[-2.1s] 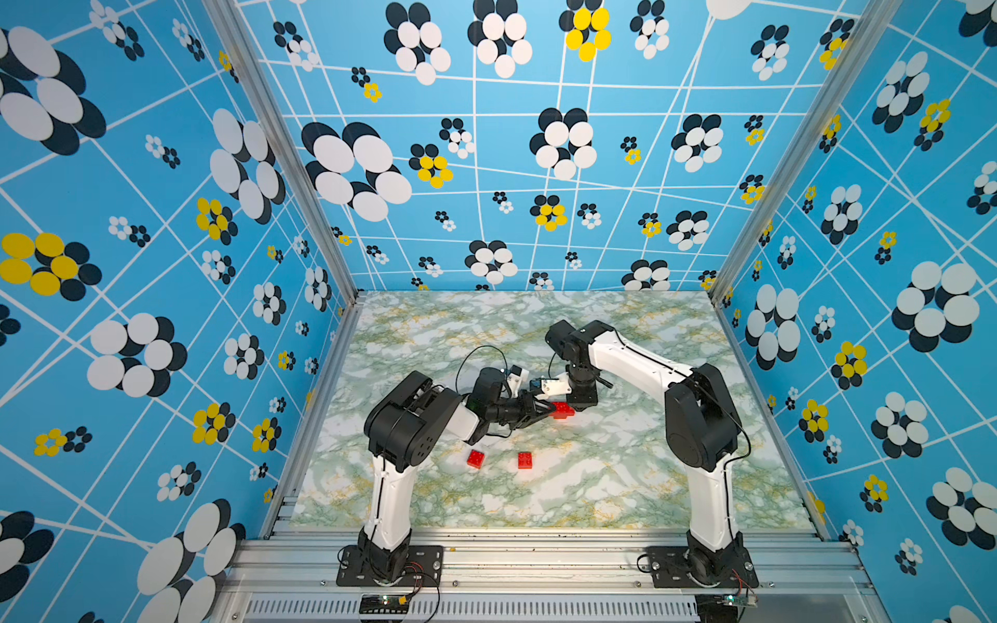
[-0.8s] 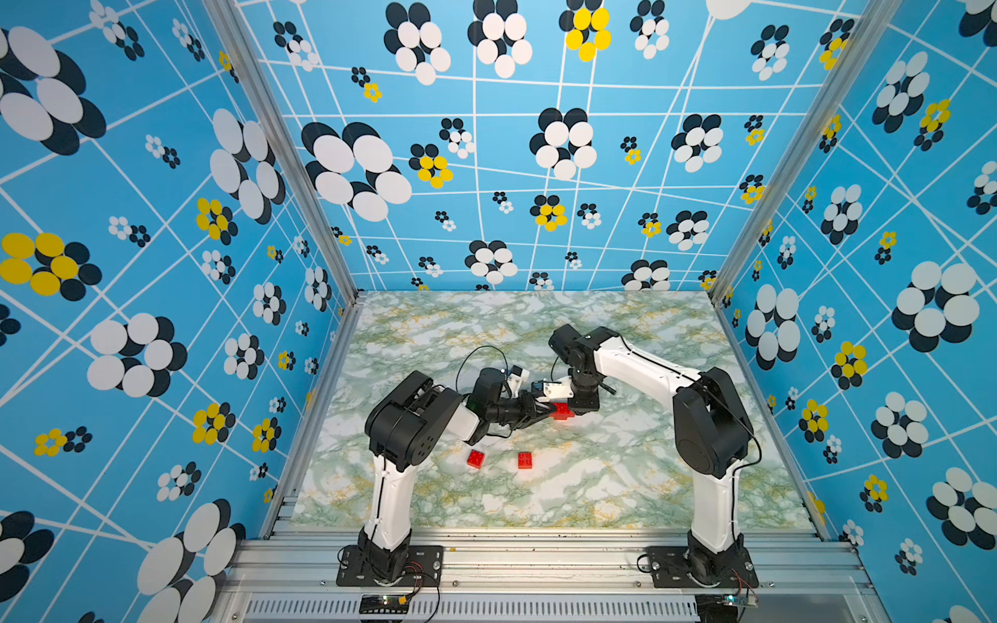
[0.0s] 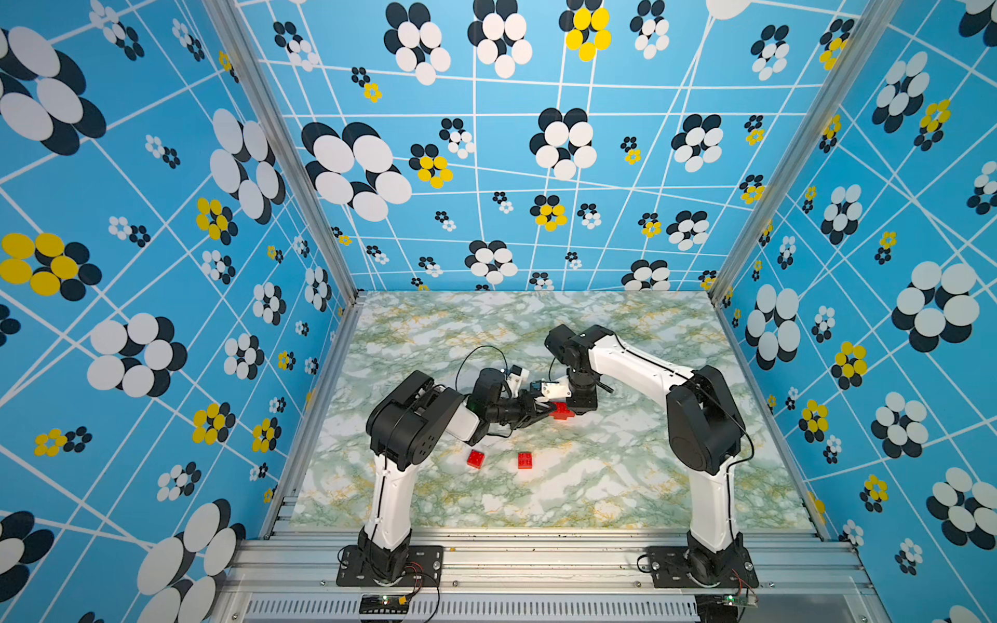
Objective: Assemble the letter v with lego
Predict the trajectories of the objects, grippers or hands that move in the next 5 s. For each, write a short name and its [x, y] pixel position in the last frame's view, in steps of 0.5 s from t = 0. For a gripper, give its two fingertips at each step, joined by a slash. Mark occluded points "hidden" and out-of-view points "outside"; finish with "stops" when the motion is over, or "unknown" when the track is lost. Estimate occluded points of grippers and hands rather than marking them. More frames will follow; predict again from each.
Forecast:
red stepped lego assembly: [562, 411] [562, 411] [563, 410] [564, 410] [559, 408] [552, 403] [545, 398] stops
red square lego brick: hidden hidden hidden [583, 403] hidden hidden [561, 391] stops
red square lego brick: [525, 459] [525, 459] [525, 459] [525, 459] [525, 459] hidden hidden hidden hidden [581, 459] [581, 459]
robot's left gripper: [551, 412]/[555, 408] [552, 411]/[556, 407] [551, 411]/[556, 407] [551, 411]/[556, 407] [547, 411]/[551, 407] [536, 404]/[540, 400] [531, 403]/[535, 399] stops
robot's right gripper: [580, 413]/[579, 402] [579, 415]/[579, 403] [577, 424]/[579, 396] [579, 391]/[598, 359] [571, 418]/[607, 401] [527, 457]/[554, 449] [515, 459]/[534, 456] [519, 455]/[536, 454] [530, 456]/[543, 456] [575, 452]/[588, 452] [542, 436]/[573, 437]

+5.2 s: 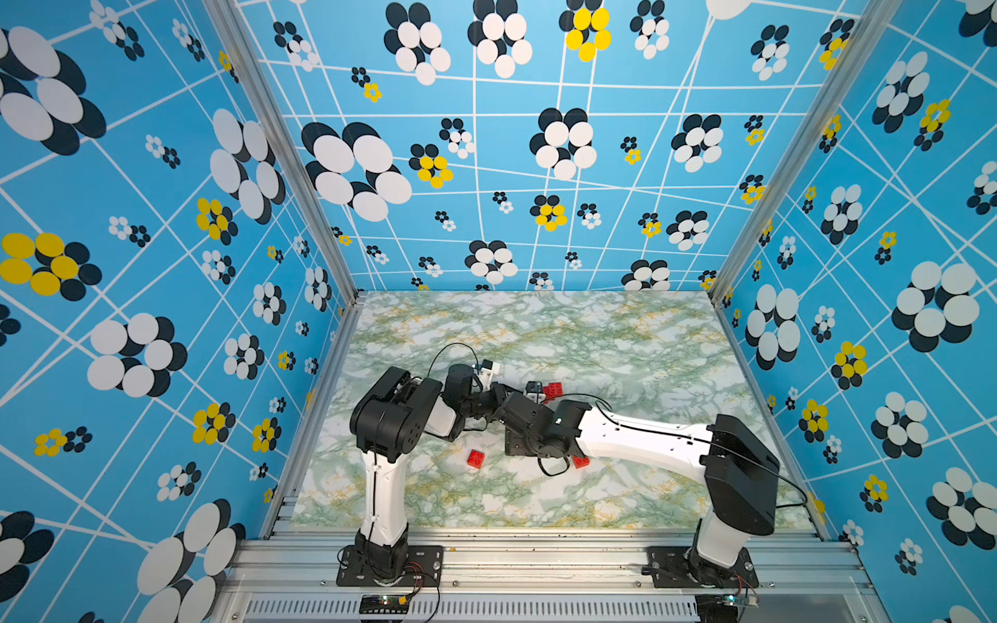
robot's right gripper: [509, 440]/[537, 441] [475, 454]/[501, 455] [467, 455]/[489, 455] [472, 457]/[487, 457] [518, 456]/[532, 454] [529, 460]/[551, 455] stops

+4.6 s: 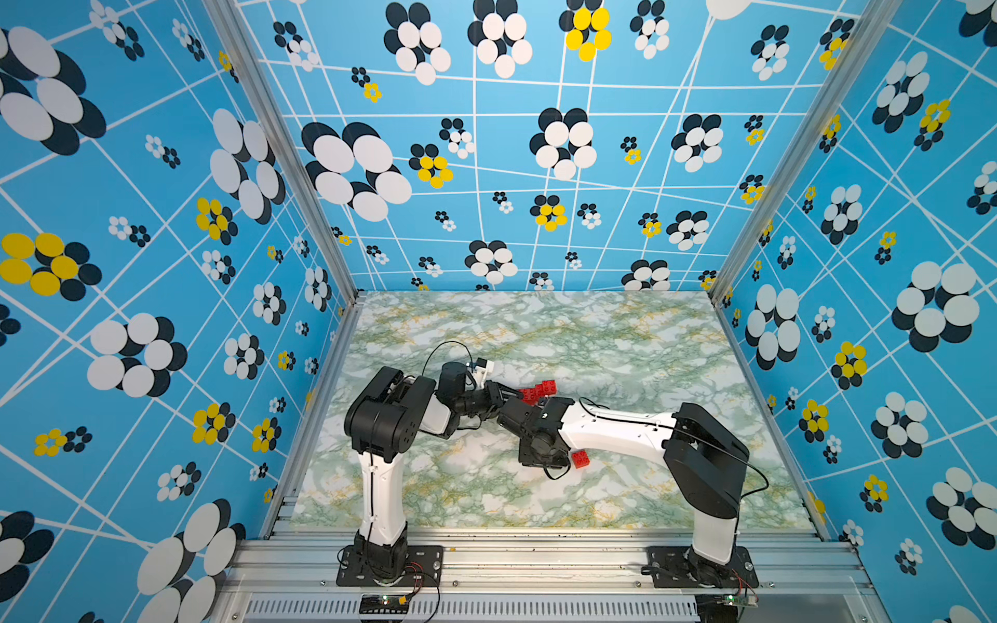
red square lego brick: [581, 459] [581, 459] [581, 459] [580, 459] [579, 459] [578, 459] [578, 458] hidden hidden hidden [550, 436]
robot's right gripper: [531, 458]/[548, 459] [534, 457]/[547, 458] [556, 449]/[569, 447] [573, 459]/[586, 456] [567, 456]/[579, 454] [566, 456]/[579, 454] [566, 456]/[579, 454] [555, 441]/[568, 440] [538, 432]/[552, 432] [532, 418]/[556, 420] [564, 387]/[579, 400]

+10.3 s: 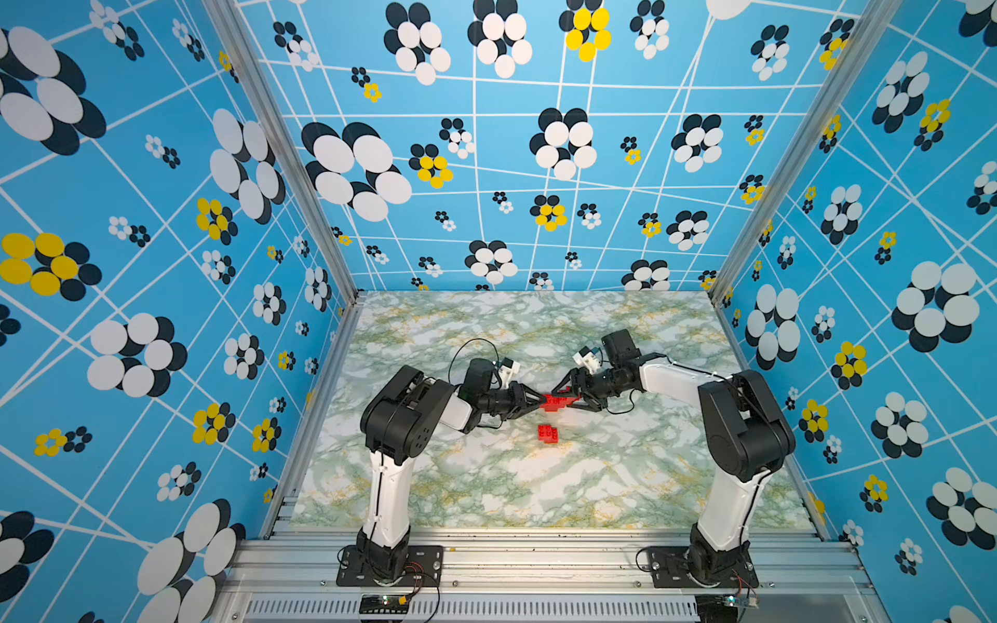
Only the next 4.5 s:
robot's left gripper: [541, 404]/[546, 400] [541, 404]/[546, 400] [543, 400]/[547, 396] [542, 402]/[546, 398] [541, 404]/[545, 399] [540, 404]/[544, 398] [540, 405]/[545, 397] [537, 406]/[543, 397] [519, 409]/[527, 399] [528, 422]/[543, 419]

